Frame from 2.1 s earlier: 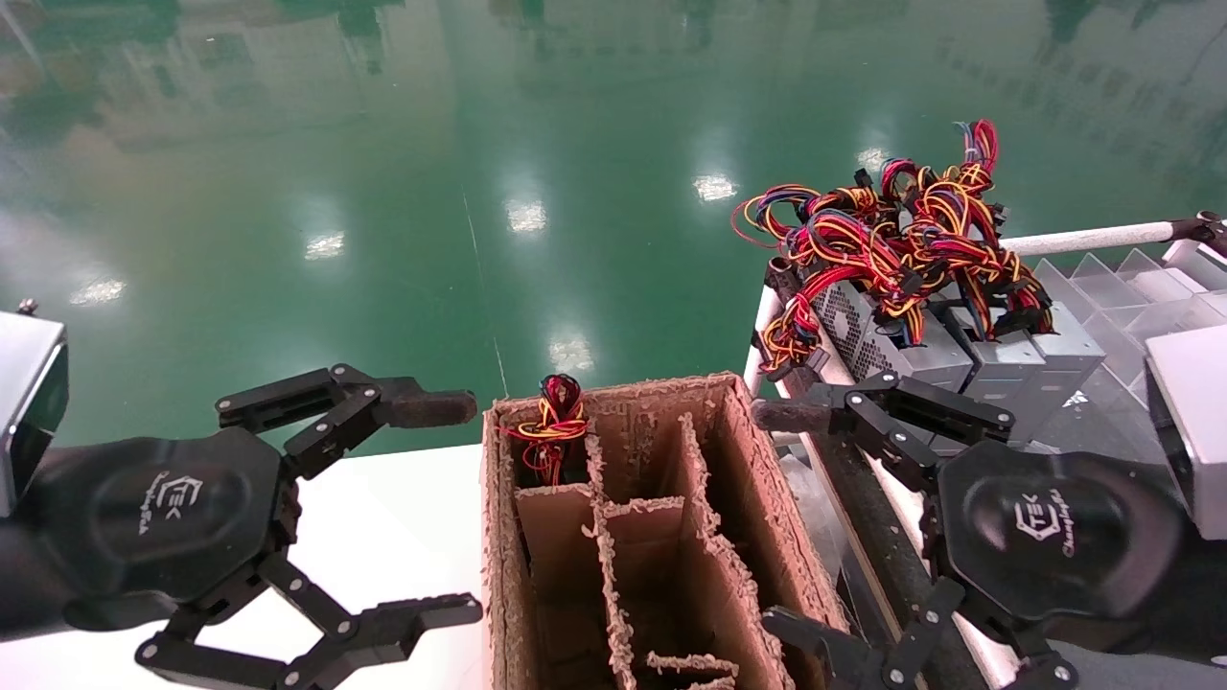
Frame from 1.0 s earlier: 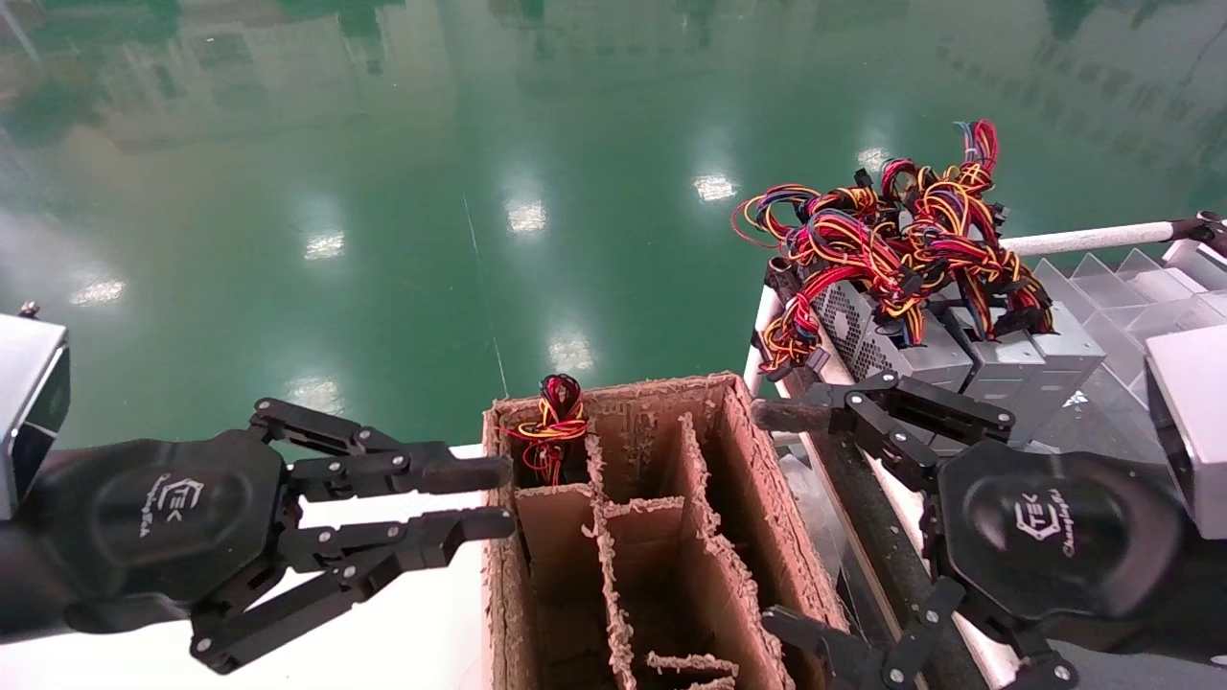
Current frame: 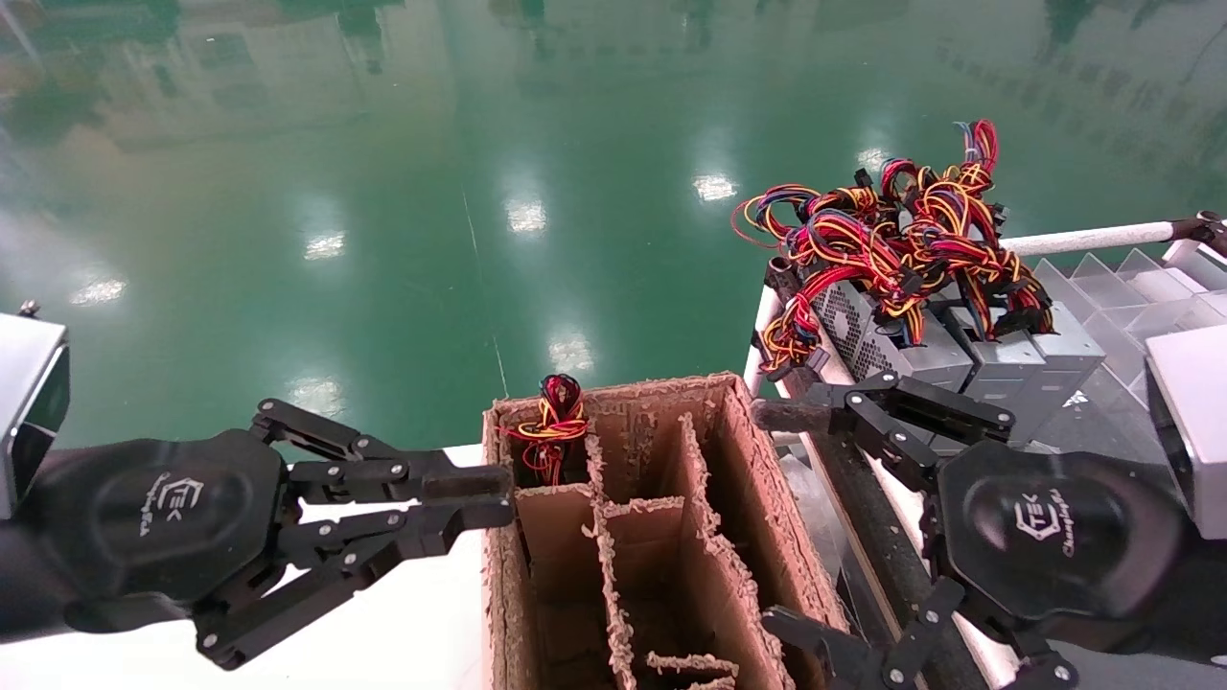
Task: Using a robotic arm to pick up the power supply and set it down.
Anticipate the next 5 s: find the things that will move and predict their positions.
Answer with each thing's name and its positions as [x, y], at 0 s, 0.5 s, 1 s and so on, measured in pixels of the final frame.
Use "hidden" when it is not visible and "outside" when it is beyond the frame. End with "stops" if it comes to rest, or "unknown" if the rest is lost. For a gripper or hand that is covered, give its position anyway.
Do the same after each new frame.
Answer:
robot's left gripper: [471, 529] [467, 530] [451, 531] [435, 532] stops
robot's right gripper: [798, 533] [700, 425] [630, 413] [595, 349] [544, 357] [551, 355] [575, 376] [559, 363] [542, 373] [529, 394] [532, 398]

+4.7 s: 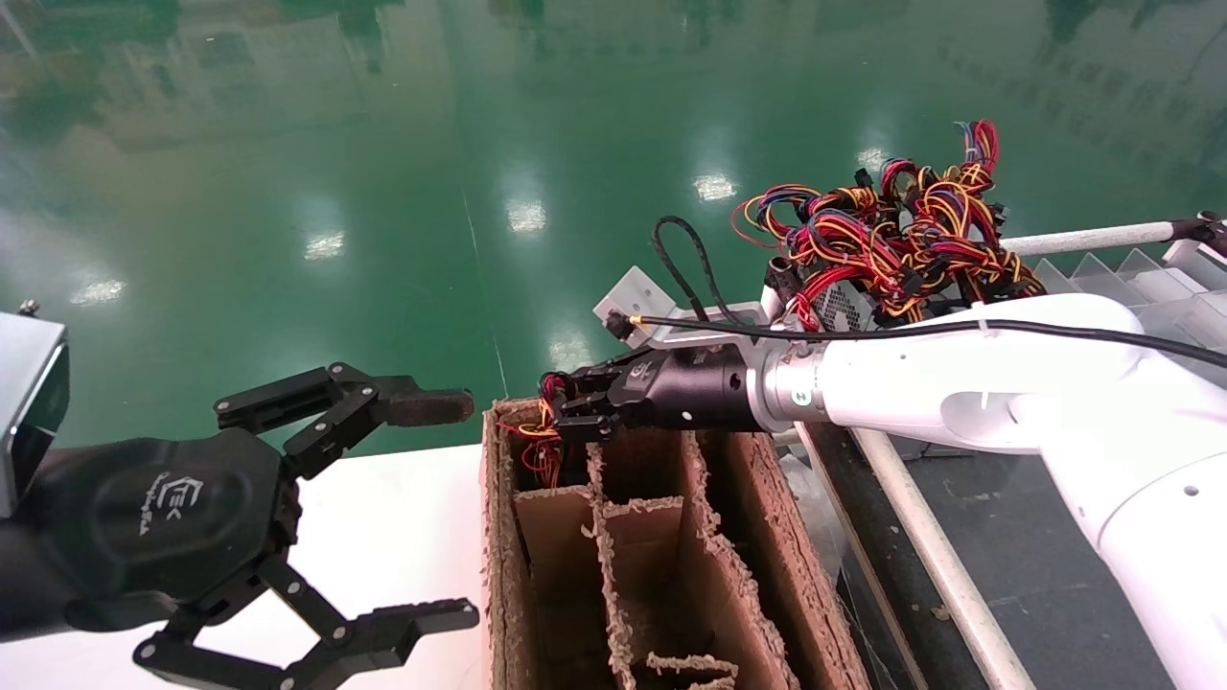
grey power supply with coloured cables: [556, 468] [565, 450] [573, 433] [685, 325] [849, 275] [1024, 351] [1103, 422] [1052, 432] [992, 430] [966, 428] [965, 429]
robot's right gripper: [530, 402] [531, 383] [548, 292] [660, 114] outside outside outside [1148, 302] [1008, 262] [968, 243] [982, 264]

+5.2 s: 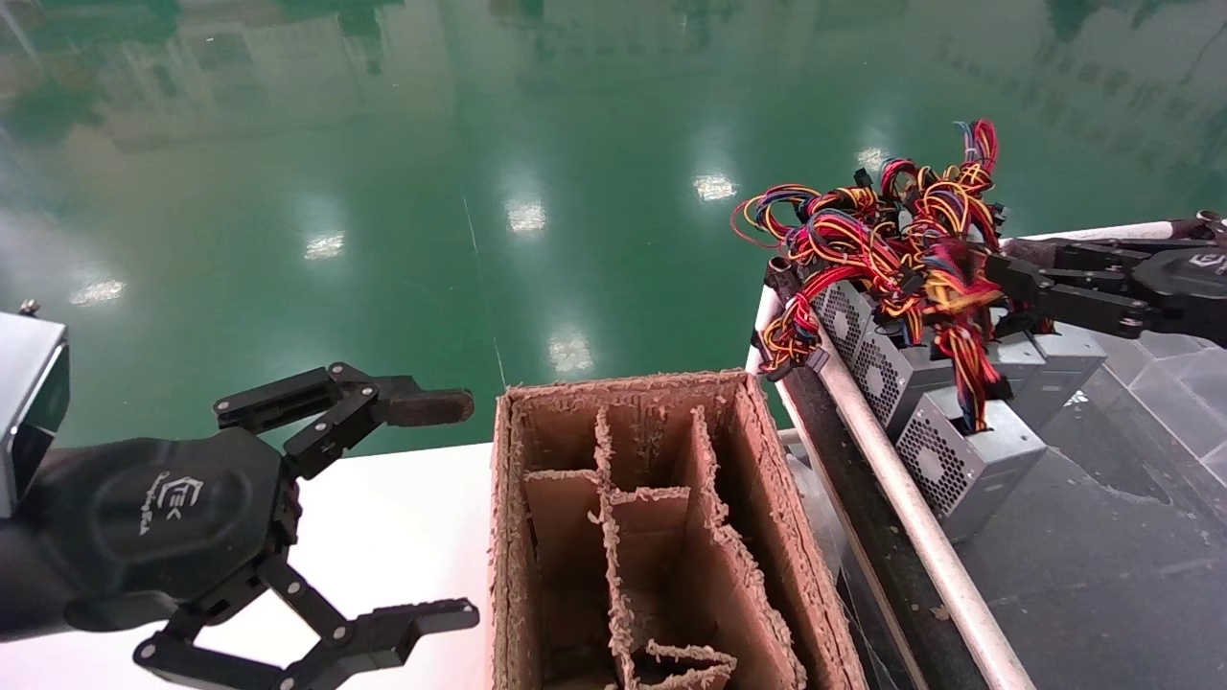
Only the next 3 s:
robot's right gripper: [996, 268] [1051, 219] [1032, 191] [946, 268] [873, 361] [816, 480] [794, 554]

